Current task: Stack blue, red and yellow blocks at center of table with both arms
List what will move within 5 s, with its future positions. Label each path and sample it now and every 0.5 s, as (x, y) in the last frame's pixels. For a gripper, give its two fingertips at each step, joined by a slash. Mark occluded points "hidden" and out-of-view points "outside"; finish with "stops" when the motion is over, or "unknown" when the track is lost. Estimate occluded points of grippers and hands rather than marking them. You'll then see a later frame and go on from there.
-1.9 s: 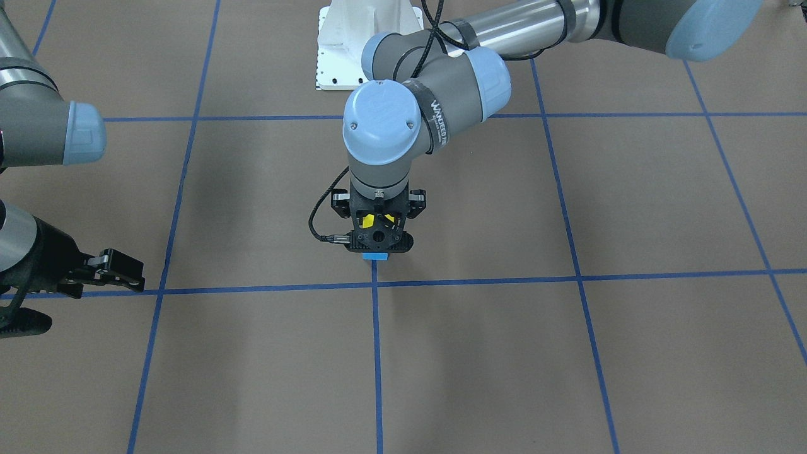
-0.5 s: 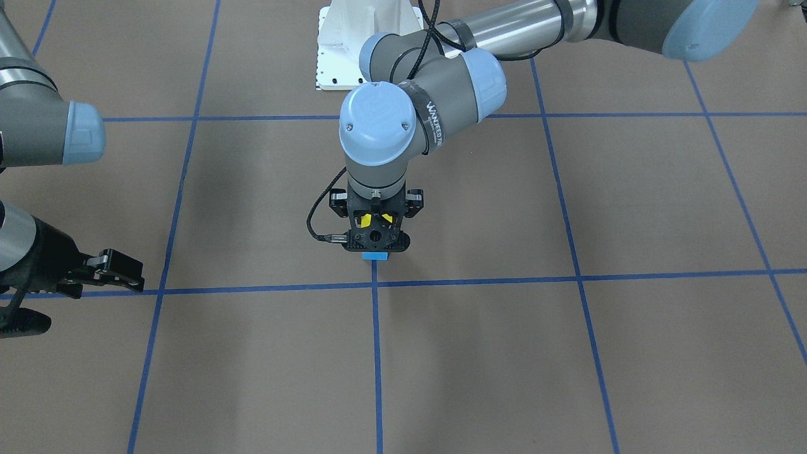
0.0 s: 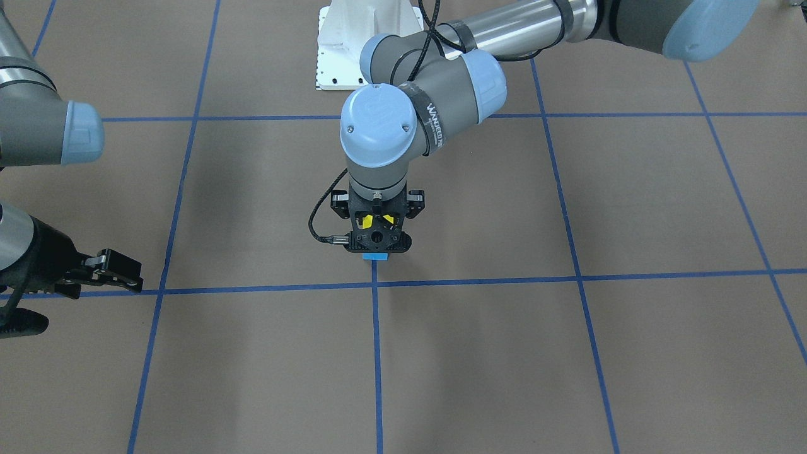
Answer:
robot's left gripper: (392, 221)/(363, 220) (391, 213)/(352, 212) (395, 211)/(347, 210) (404, 209)/(352, 208) (516, 192)/(460, 186) (721, 201)/(662, 196) outside/(795, 218) outside outside outside outside
robot's right gripper: (138, 287)/(80, 293) (133, 288)/(75, 294) (131, 289)/(72, 294) (127, 288)/(69, 294) (107, 290)/(48, 296) (31, 283)/outside outside outside outside outside outside

